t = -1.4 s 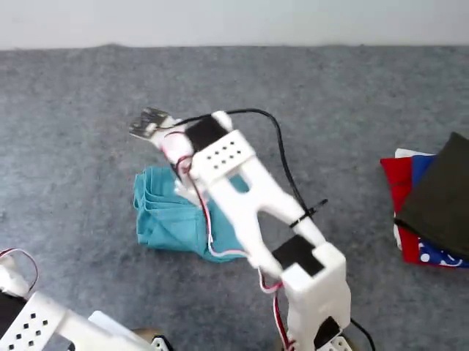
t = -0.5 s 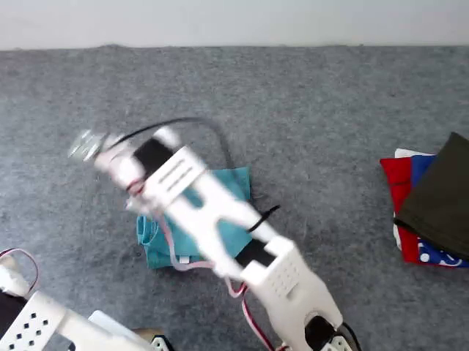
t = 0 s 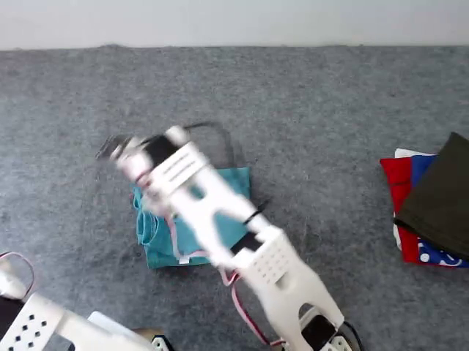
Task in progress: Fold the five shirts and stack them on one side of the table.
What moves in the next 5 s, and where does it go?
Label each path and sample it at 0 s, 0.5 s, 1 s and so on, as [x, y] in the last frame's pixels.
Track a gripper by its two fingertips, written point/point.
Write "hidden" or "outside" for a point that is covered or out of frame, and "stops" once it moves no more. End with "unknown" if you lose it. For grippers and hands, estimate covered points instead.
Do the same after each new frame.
teal shirt: [193, 217] [193, 217] [193, 217] [194, 217] [197, 217] [219, 212] [265, 188] [265, 186] stops
right gripper: [167, 217]/[177, 211] [186, 222]/[205, 211] [206, 227]/[232, 211] [218, 238]/[247, 222] [224, 239]/[248, 226] [258, 222]/[268, 213] [312, 176]/[317, 168] [301, 167]/[314, 160] [282, 173]/[310, 172] [260, 183]/[306, 189] [270, 182]/[300, 183]

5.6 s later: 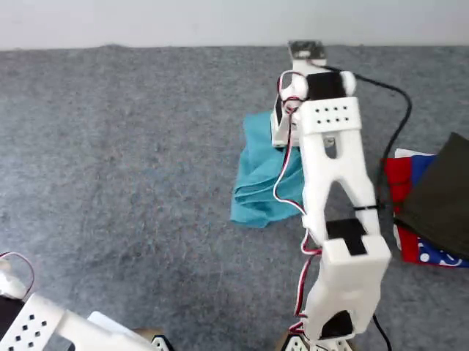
teal shirt: [287, 168] [351, 142] [442, 159] [451, 196] [450, 199] stops
right gripper: [300, 160]/[309, 159] [366, 144]/[374, 144] [461, 154]/[468, 158] outside outside [460, 207]/[467, 211] [444, 207]/[453, 212] [445, 208]/[454, 213] [441, 200]/[451, 205] [438, 193]/[449, 198] outside

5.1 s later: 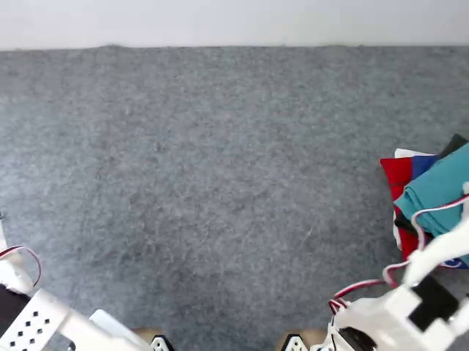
left gripper: outside outside outside [37, 215]/[49, 210] [90, 209]/[101, 203] [116, 216]/[126, 211] [123, 232]/[134, 229] [128, 242]/[139, 239] stops
right gripper: outside outside outside [363, 227]/[374, 229] [338, 234]/[348, 236] [330, 242]/[339, 244] [333, 252]/[342, 254] [332, 257]/[342, 260] [325, 257]/[334, 259] [319, 257]/[328, 258] [319, 257]/[328, 258]

